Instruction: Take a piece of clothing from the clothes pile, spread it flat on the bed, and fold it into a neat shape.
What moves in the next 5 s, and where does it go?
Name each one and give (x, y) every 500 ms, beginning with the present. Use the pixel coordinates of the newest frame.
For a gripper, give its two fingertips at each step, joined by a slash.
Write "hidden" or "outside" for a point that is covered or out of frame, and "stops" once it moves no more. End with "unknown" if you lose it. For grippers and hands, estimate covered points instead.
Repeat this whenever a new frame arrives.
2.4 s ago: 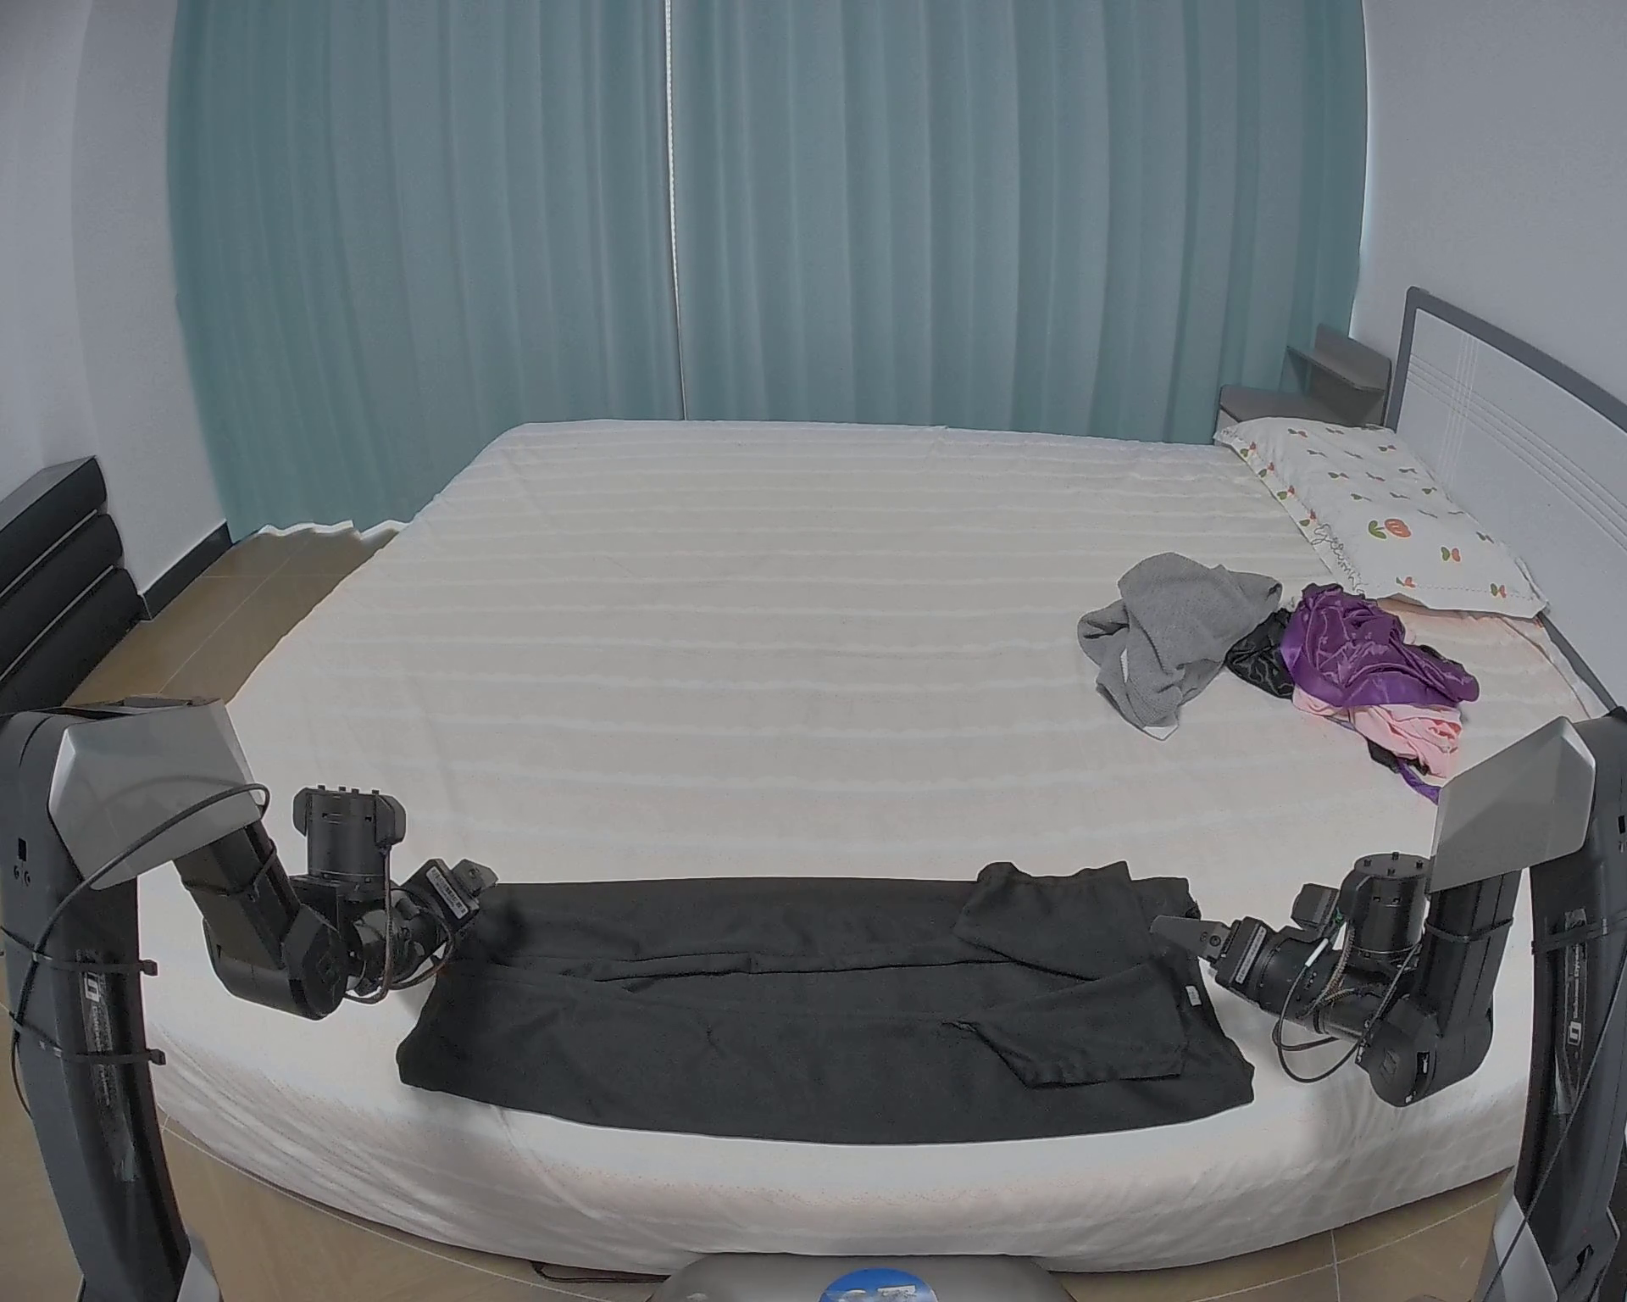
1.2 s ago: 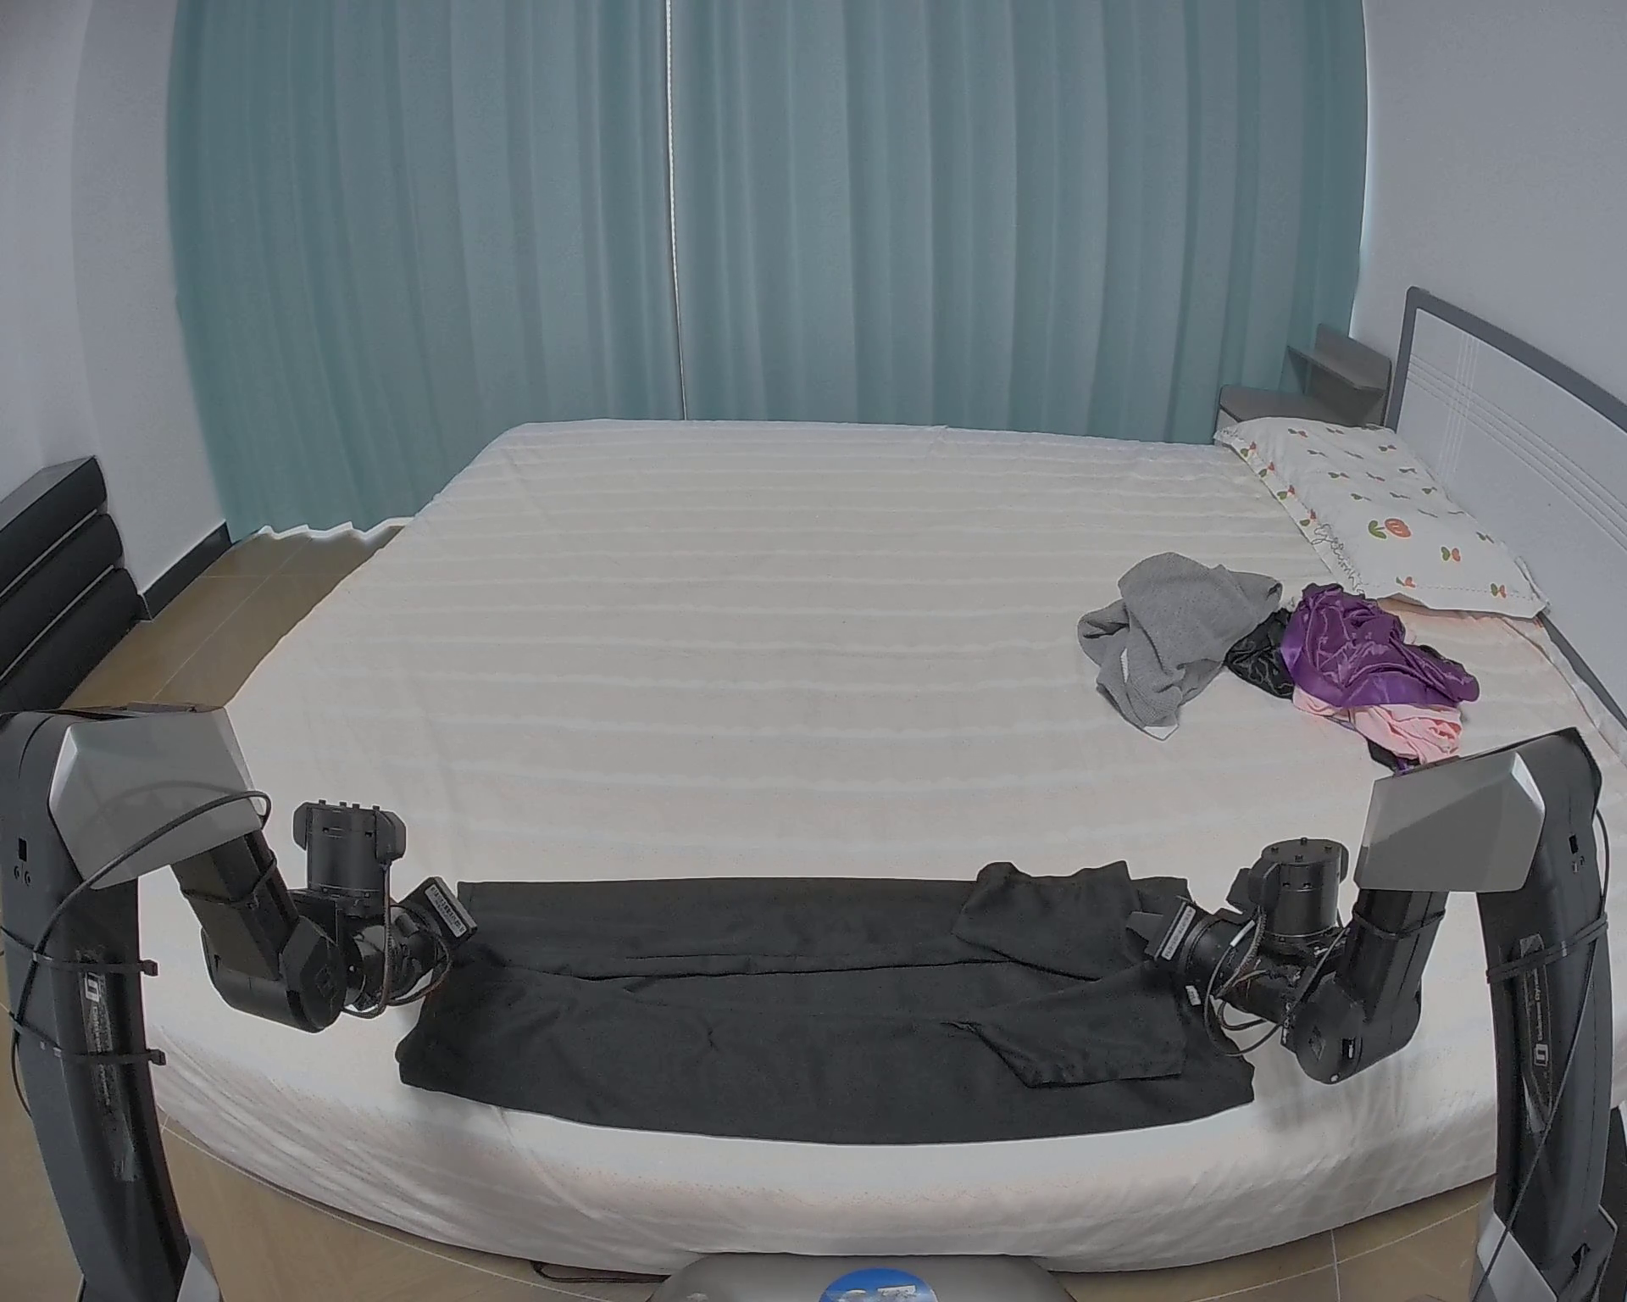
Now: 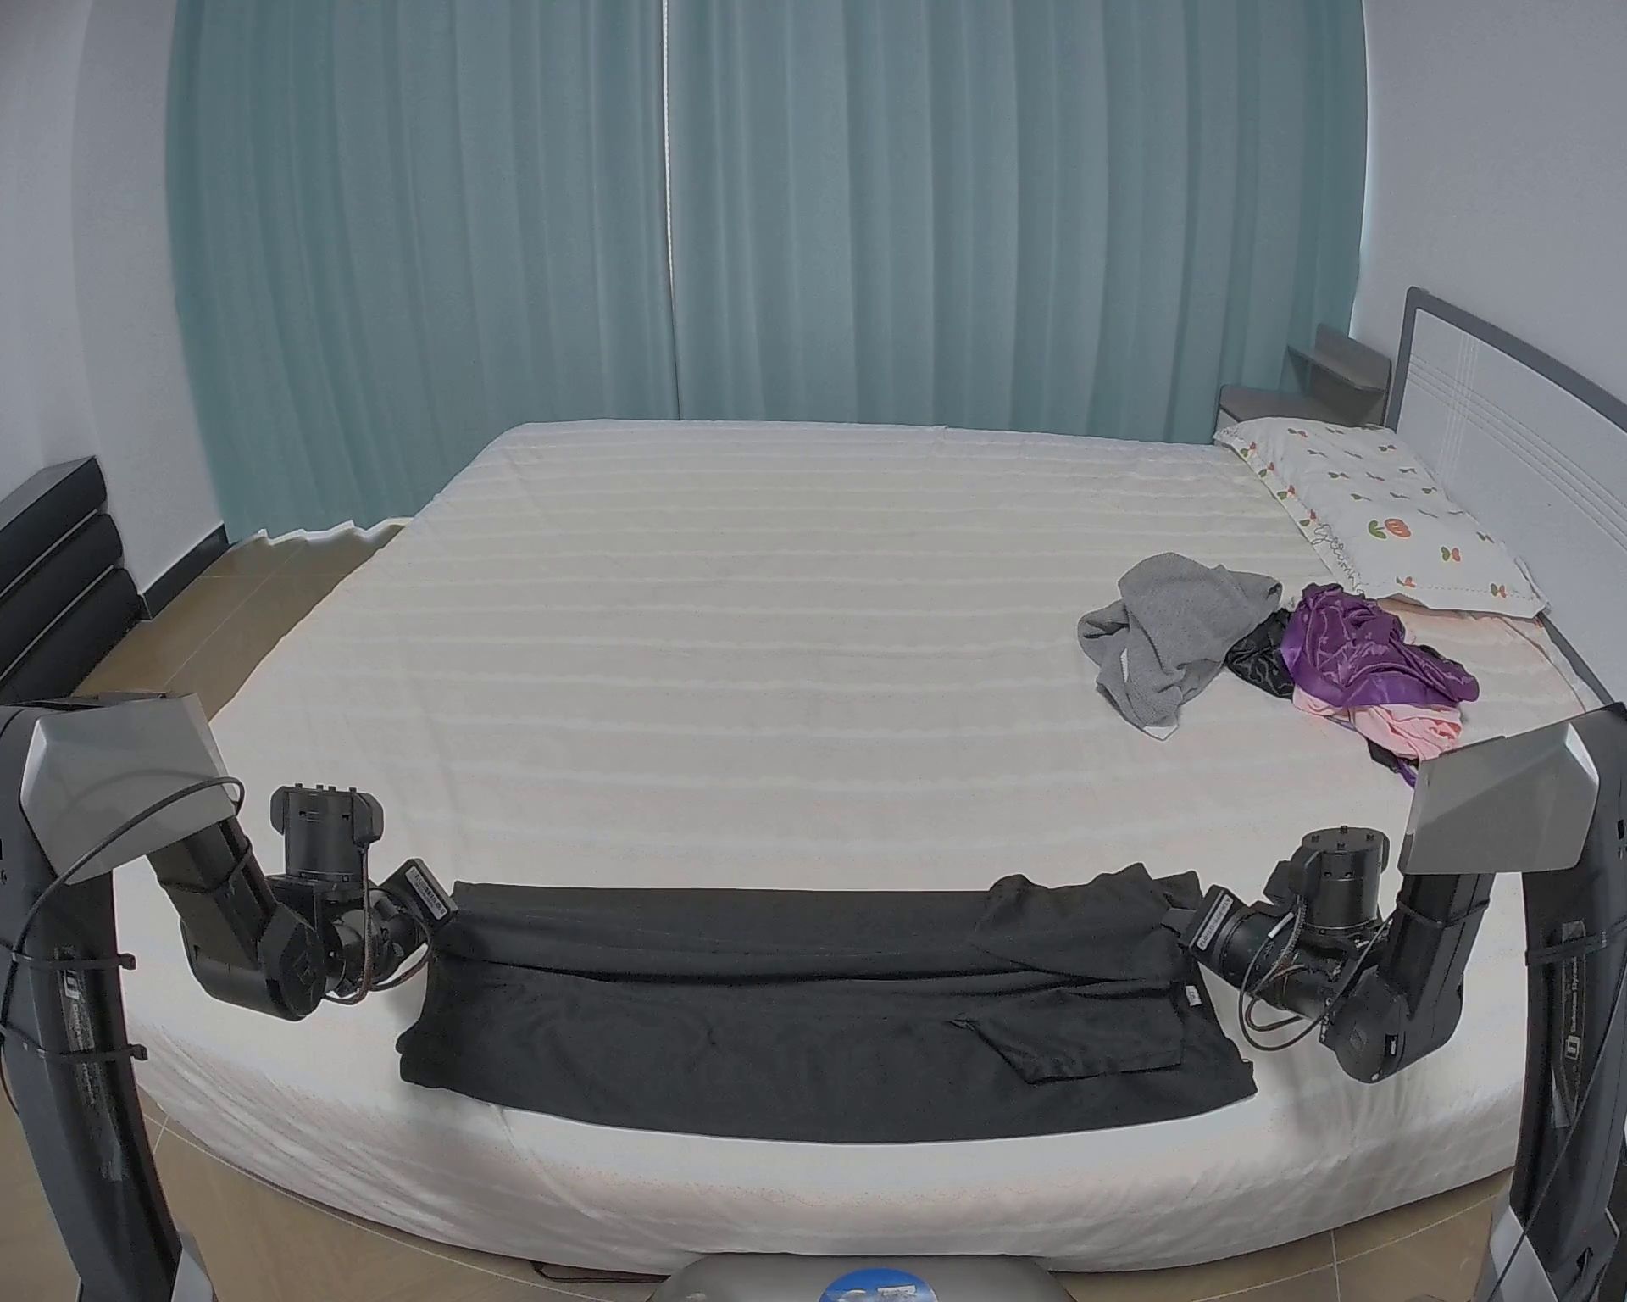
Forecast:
robot's left gripper: (427, 916)/(431, 913) (415, 957)/(456, 924) (392, 901)/(462, 840) (435, 900)/(499, 859) (449, 877)/(453, 874) (445, 867)/(449, 864) (416, 893)/(483, 843) (429, 926)/(500, 876) (430, 949)/(515, 923) (464, 950)/(498, 940) (477, 947)/(484, 944)
robot's right gripper: (1174, 918)/(1178, 920) (1137, 917)/(1198, 953) (1169, 858)/(1229, 908) (1158, 864)/(1217, 914) (1177, 898)/(1186, 905) (1189, 866)/(1194, 870) (1166, 852)/(1215, 899) stops

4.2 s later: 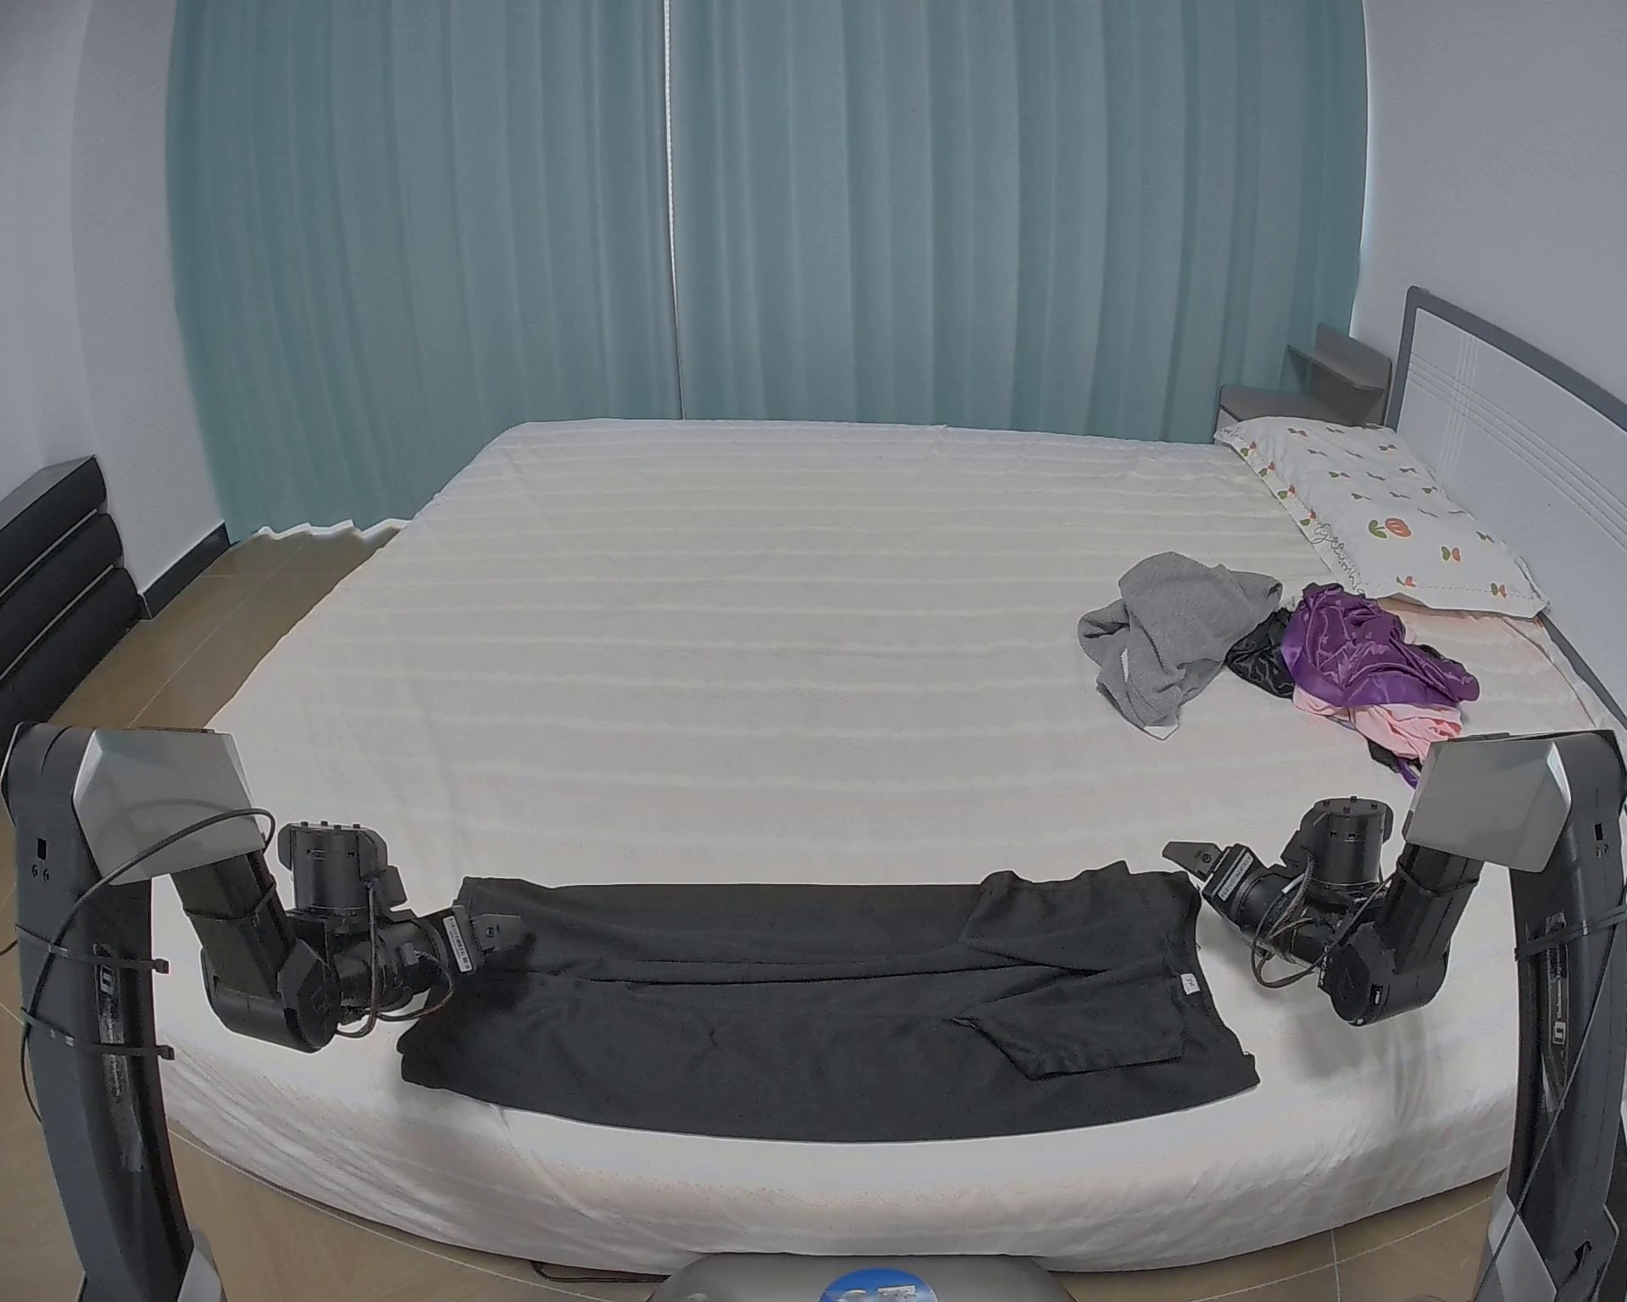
black garment: (831, 1004) (830, 998) (829, 991) (823, 983) (807, 975) (768, 971) (693, 972) (617, 973) (566, 978) stops
robot's left gripper: (435, 952)/(519, 926) (478, 950)/(485, 948) (477, 945)/(483, 943) (478, 931)/(484, 928) (484, 909)/(490, 906) (504, 885)/(511, 882) (526, 881)/(533, 877) (570, 874)/(577, 871) (621, 873)/(629, 870) (664, 884)/(672, 881) (624, 921)/(730, 876)

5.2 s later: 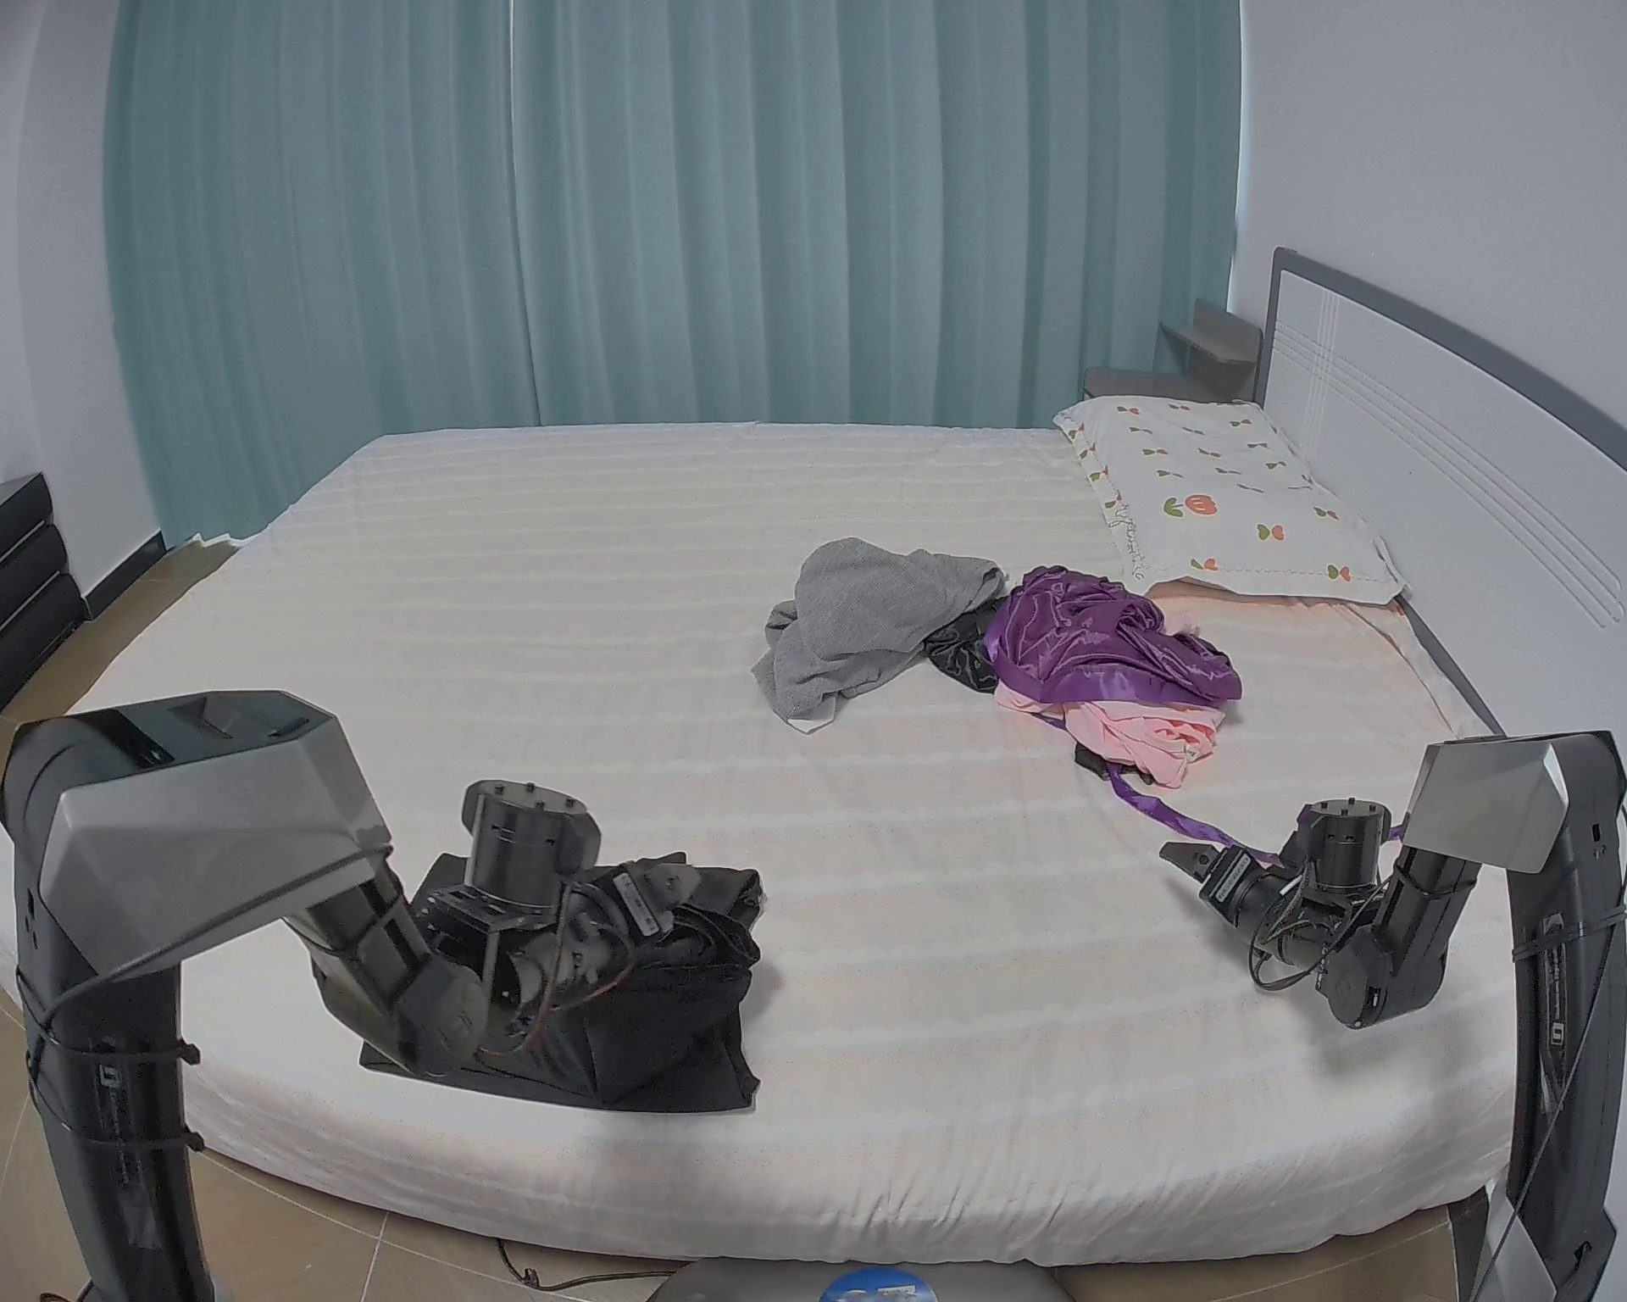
black garment: (569, 984) (569, 984) (621, 984) (713, 986) (833, 988) (918, 994) (967, 999) stops
robot's left gripper: (588, 931)/(687, 876) (487, 950)/(552, 869) stops
robot's right gripper: (1168, 853)/(1220, 908) (1168, 853)/(1220, 908) (1168, 853)/(1221, 907) (1136, 852)/(1189, 907) (1034, 922)/(1112, 965) (990, 974)/(1094, 995) (1036, 999)/(1146, 1006) (1121, 1026)/(1232, 1009) (1135, 1015)/(1239, 1006) (1070, 1003)/(1156, 1007) (1178, 1038)/(1184, 1037)

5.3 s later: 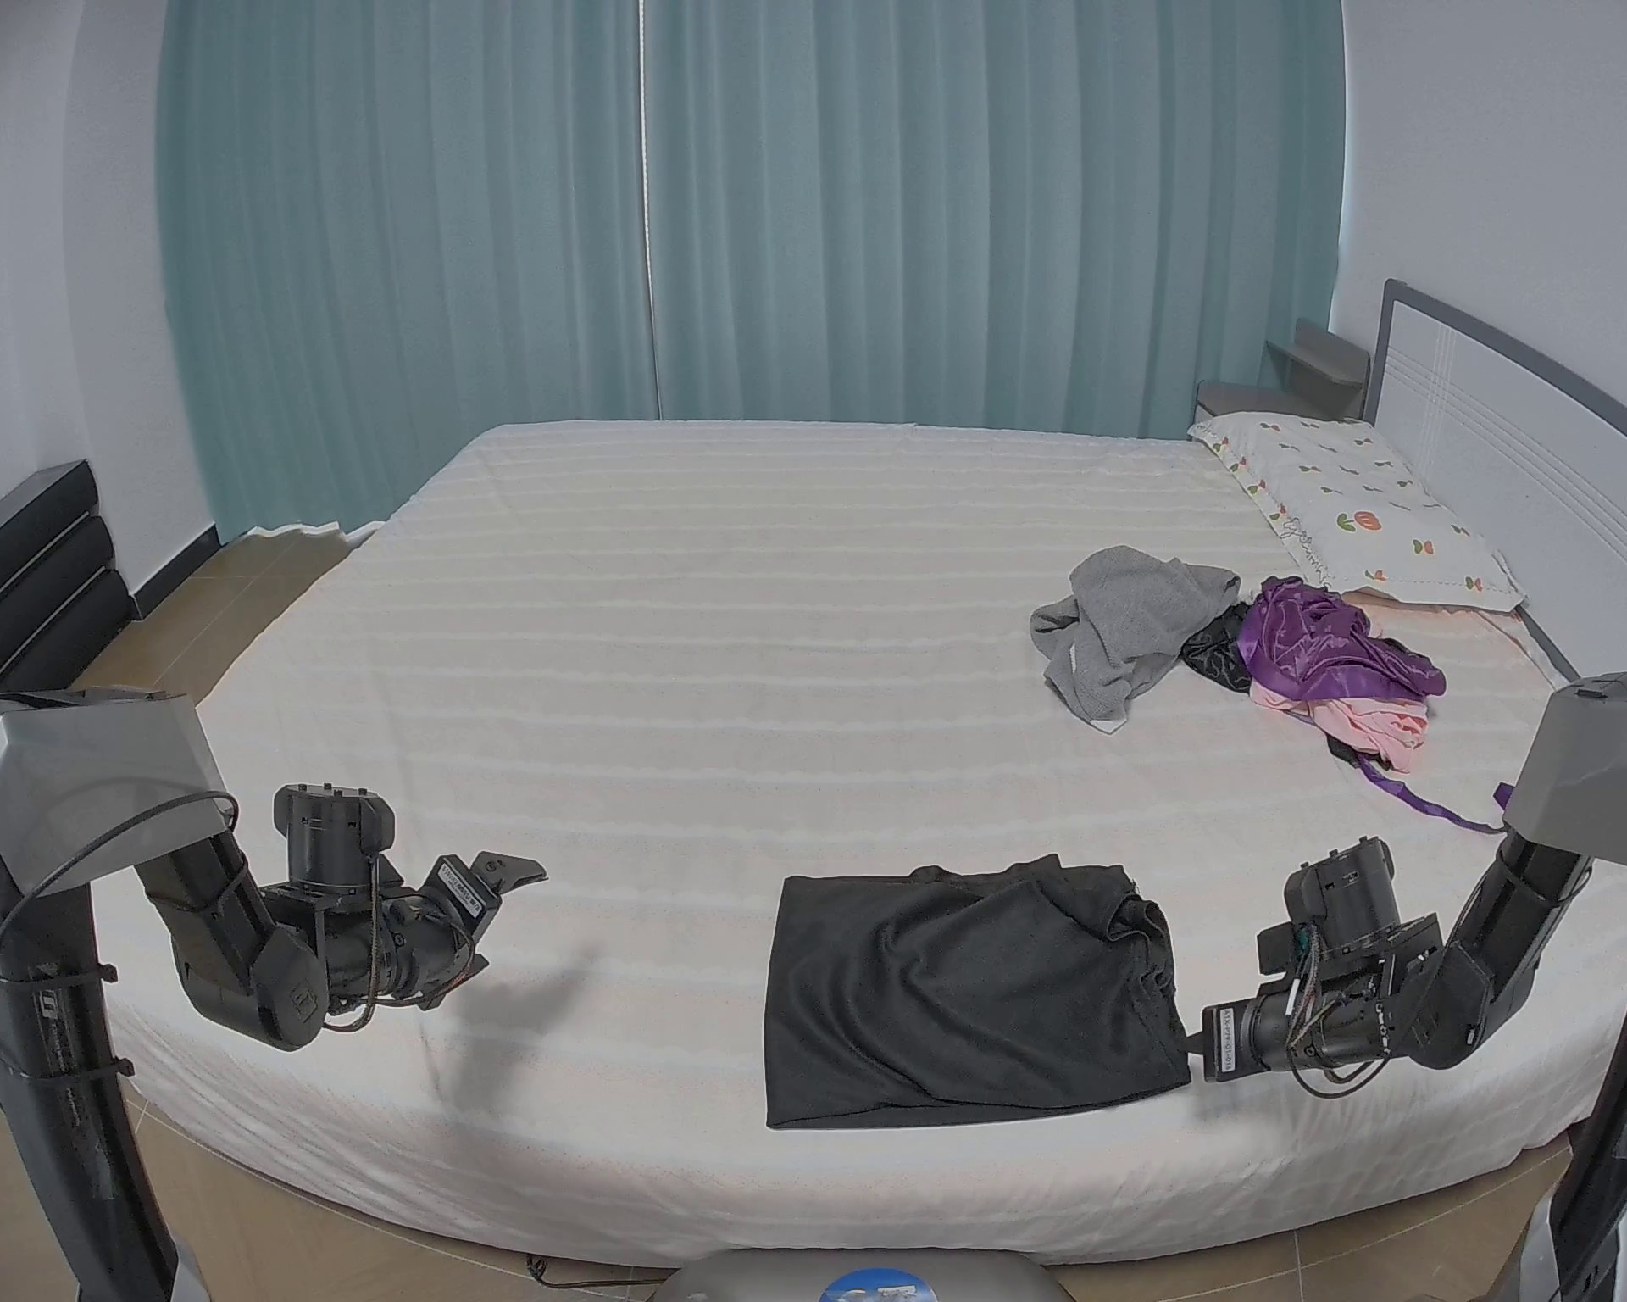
black garment: (969, 997) (969, 997) (974, 1025) (976, 1032) (978, 1031) (980, 1030) (983, 1031) stops
robot's right gripper: (1194, 1041)/(1213, 1038) (1139, 965)/(1236, 981) (1056, 915)/(1140, 964) (1121, 917)/(1134, 925) (1158, 902)/(1161, 905) (1147, 880)/(1176, 906) (1127, 982)/(1204, 1001) (1154, 1066)/(1201, 1061) (1204, 1075)/(1209, 1074) (1158, 1016)/(1232, 1018) (1123, 888)/(1188, 925)

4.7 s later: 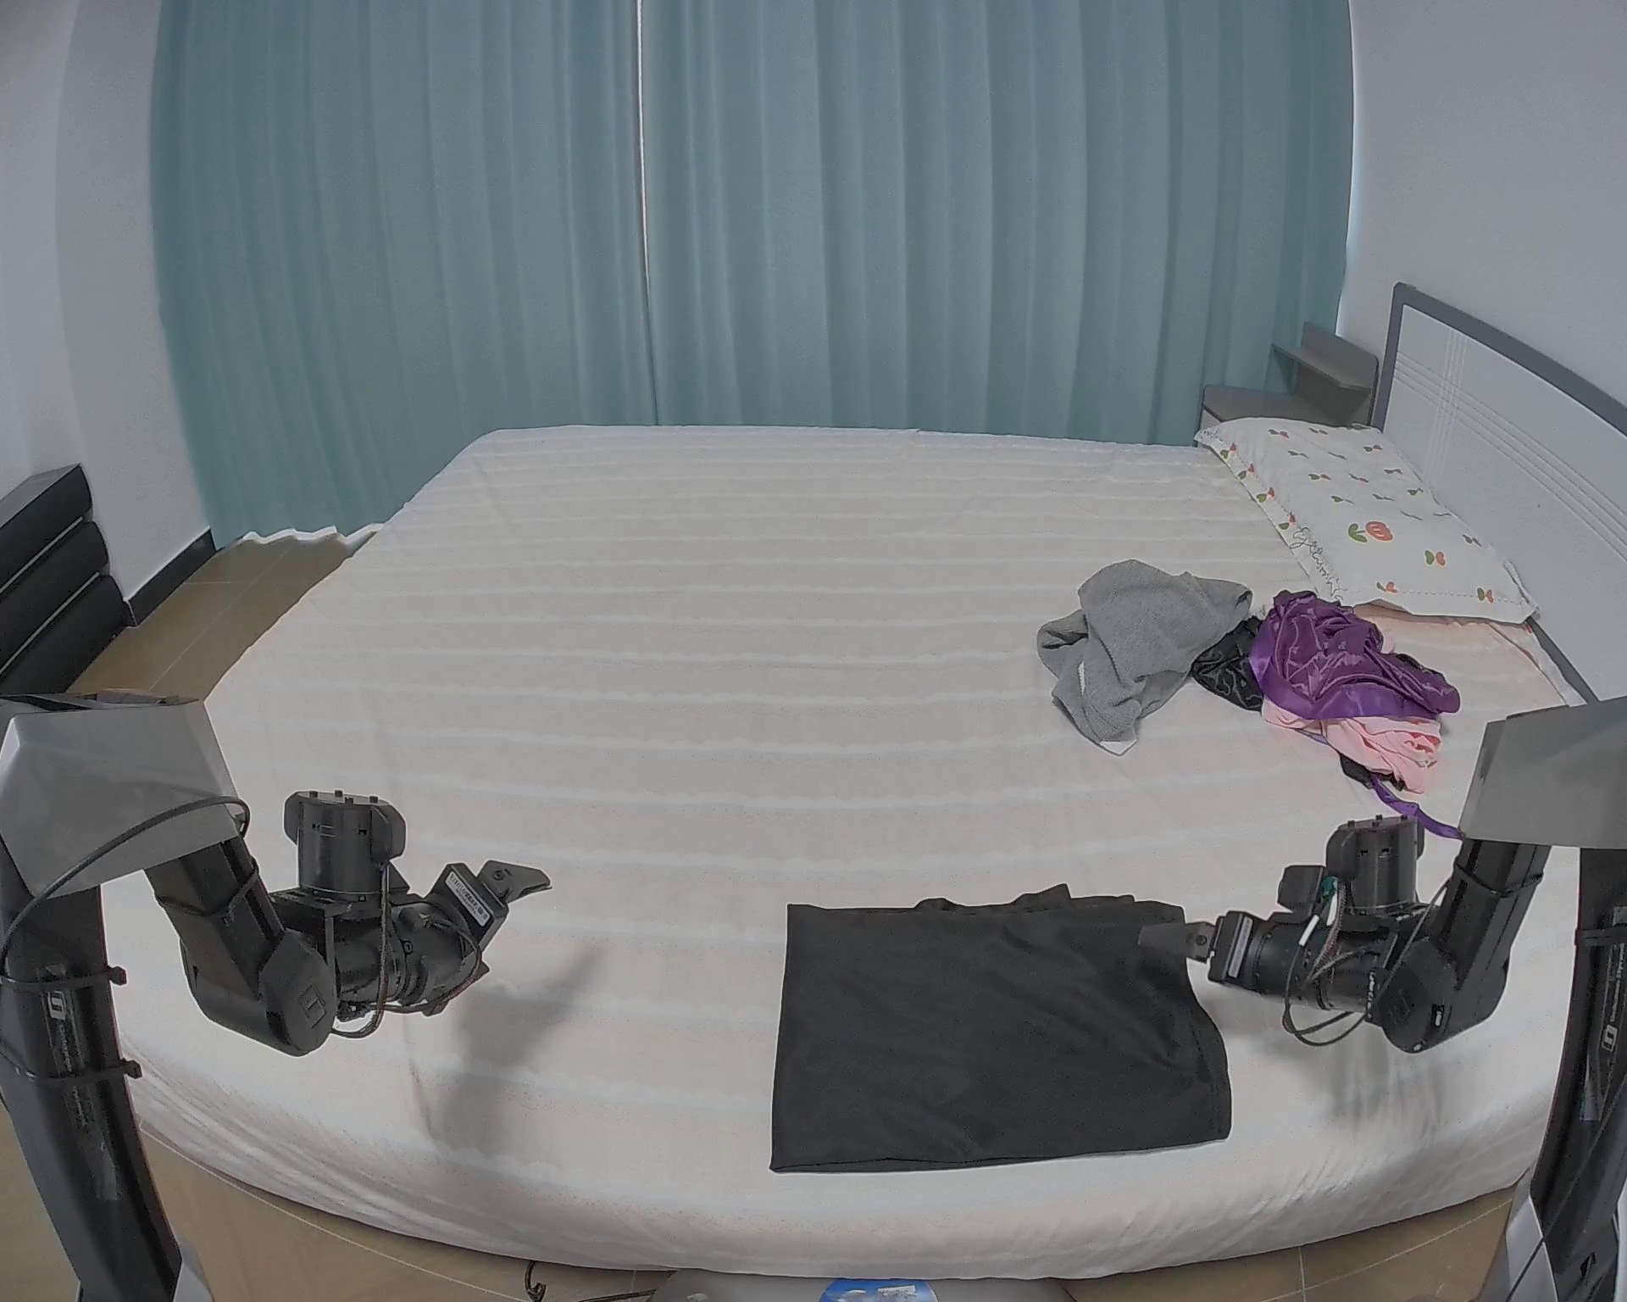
black garment: (994, 1032) (994, 1032) (994, 1032) (994, 1032) (994, 1027) (991, 996) (989, 973) (927, 976) (828, 984) (762, 992) (761, 995)
robot's left gripper: (485, 966)/(545, 884) (485, 965)/(545, 884) (486, 966)/(546, 885) (486, 968)/(547, 887) (486, 968)/(547, 887) (487, 967)/(548, 885) (487, 965)/(547, 883) (487, 963)/(547, 881) (488, 960)/(547, 878) (504, 949)/(574, 877) (530, 946)/(610, 893)
robot's right gripper: (1145, 937)/(1214, 962) (1132, 888)/(1173, 913) (1167, 888)/(1171, 891) (1145, 871)/(1193, 907) (1161, 838)/(1205, 907) stops

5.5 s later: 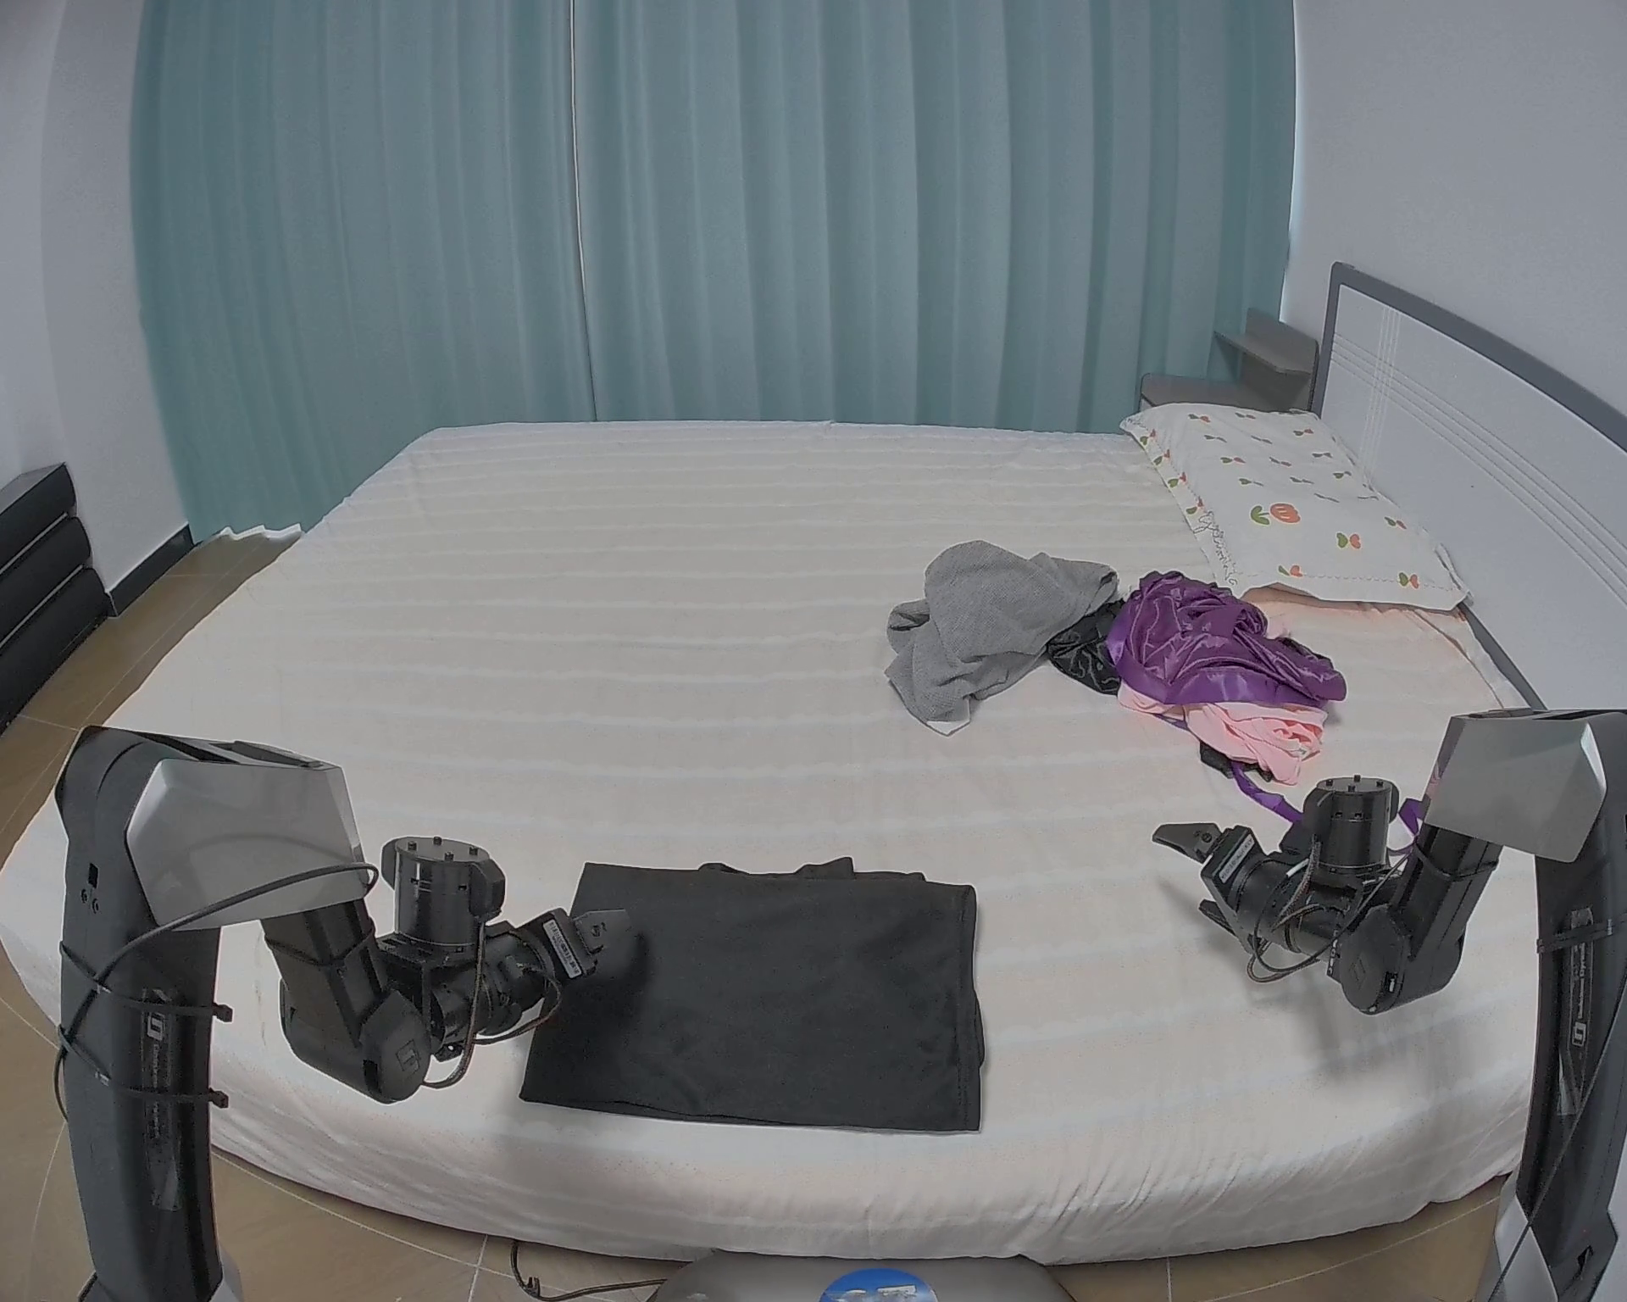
robot's left gripper: (536, 964)/(622, 920) (540, 972)/(629, 931) (584, 957)/(589, 954) (575, 963)/(579, 960) (569, 958)/(574, 955) stops
robot's right gripper: (1159, 837)/(1204, 906) (1157, 841)/(1202, 908) (1157, 841)/(1203, 909) (1157, 842)/(1202, 910) (1157, 842)/(1203, 909) (1157, 843)/(1203, 910) (1157, 843)/(1203, 910) (1156, 844)/(1202, 911) (1156, 844)/(1202, 911) (1145, 840)/(1190, 909) (1103, 856)/(1152, 923)

